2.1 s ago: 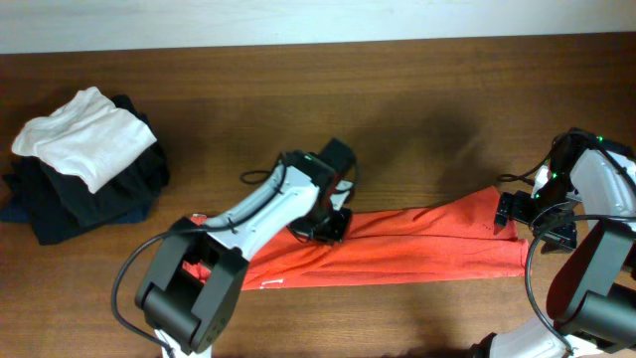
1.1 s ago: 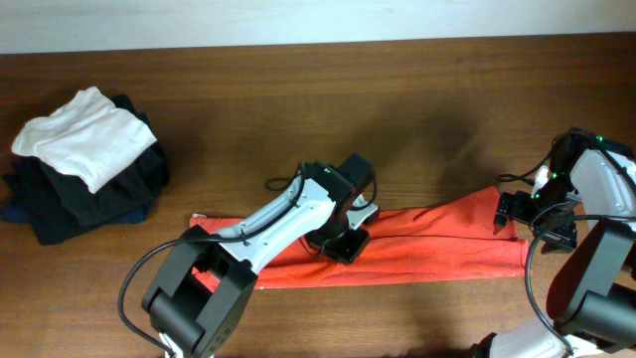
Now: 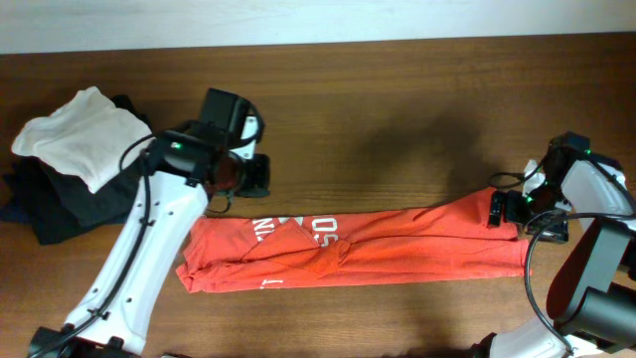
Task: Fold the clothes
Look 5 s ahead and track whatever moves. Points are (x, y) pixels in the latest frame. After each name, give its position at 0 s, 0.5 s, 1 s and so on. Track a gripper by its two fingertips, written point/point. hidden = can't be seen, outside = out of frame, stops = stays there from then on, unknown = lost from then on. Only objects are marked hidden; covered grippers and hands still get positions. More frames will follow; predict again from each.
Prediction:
red T-shirt with white lettering: (362, 249) (359, 249) (362, 244) (360, 238) (348, 244) stops
robot's left gripper: (249, 180)/(264, 181) (205, 177)/(229, 173) (201, 178)/(227, 174) (200, 180)/(228, 175) (200, 180)/(228, 175) (198, 184)/(229, 179) (199, 204)/(232, 198) stops
robot's right gripper: (488, 225)/(533, 238) (492, 237)/(502, 239) (528, 191)/(529, 191) (449, 199)/(450, 199) (400, 221)/(402, 220) (377, 227)/(405, 223) (376, 209)/(402, 204) (374, 213)/(385, 212) (364, 222)/(368, 221) (391, 211)/(397, 210) (377, 230)/(384, 229)

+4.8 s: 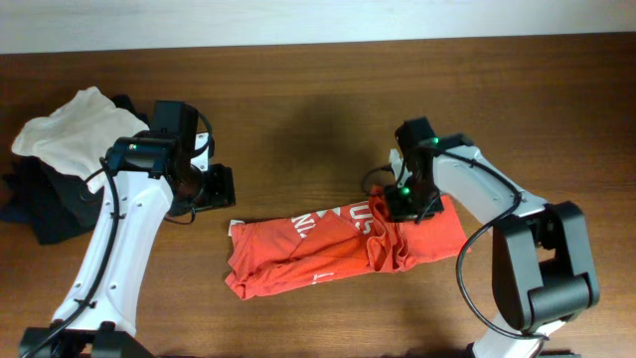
red T-shirt with white lettering: (349, 244) (346, 245) (346, 245) (346, 245) (352, 240) (304, 231) (316, 234) (336, 235) (342, 237) stops
robot's left gripper: (199, 202)/(232, 196) (198, 202)/(232, 196) (212, 240)/(249, 233) (228, 262)/(261, 257) (266, 259)/(268, 259) (203, 206)/(205, 206) (301, 219)/(302, 219) (335, 225)/(337, 225) (321, 207)/(323, 207) (358, 240)/(374, 249) (322, 172)/(347, 179)
robot's right gripper: (390, 222)/(403, 220) (354, 233)/(370, 230) (382, 214)/(408, 210) (419, 209)/(451, 209) (441, 205)/(473, 209) (463, 203)/(496, 210) (464, 204)/(496, 210) (463, 204)/(496, 210) (463, 204)/(496, 210) (463, 204)/(496, 210) (439, 203)/(473, 209)

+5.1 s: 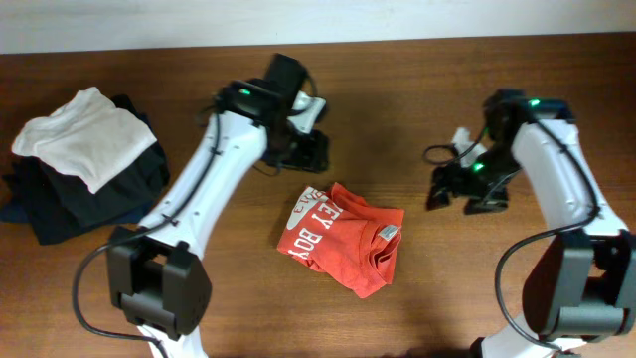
red T-shirt with white lettering: (344, 237) (342, 237) (359, 228) (358, 228) (358, 228) (360, 229) (365, 229) (356, 222) (312, 189) (135, 119) (85, 124)
robot's left gripper: (299, 162)/(326, 166) (271, 160)/(303, 162) (269, 161)/(304, 163) (281, 166)/(314, 170) (297, 195)/(328, 204) (288, 247)/(320, 247) (307, 177)/(345, 185) (341, 204)/(366, 217) (304, 169)/(304, 169) (120, 90)/(120, 90) (65, 106)/(65, 105)
robot's right gripper: (423, 209)/(459, 213) (382, 227)/(383, 227) (411, 209)/(417, 209) (407, 218)/(426, 220) (382, 253)/(398, 255) (396, 212)/(421, 209) (426, 173)/(476, 172) (440, 178)/(491, 180) stops

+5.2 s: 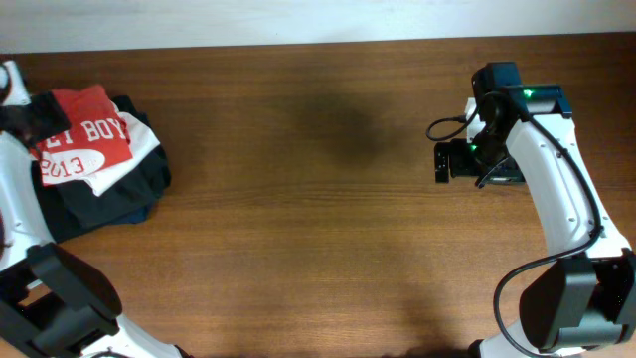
robot's left gripper: (21, 125)/(59, 110) (61, 88)/(114, 72) (167, 172)/(217, 165) (159, 199)/(214, 196) (145, 255)/(207, 256) (147, 262)/(209, 263) (147, 262)/(209, 263) (147, 262)/(209, 263) (147, 262)/(209, 263) (149, 262)/(210, 263) (171, 225)/(227, 231)
robot's right gripper: (440, 179)/(490, 181) (436, 178)/(486, 181) (424, 191)/(469, 198) (452, 195)/(504, 196) (465, 230)/(522, 229) (469, 227)/(527, 226) (450, 214)/(506, 204) (436, 222)/(488, 212) stops

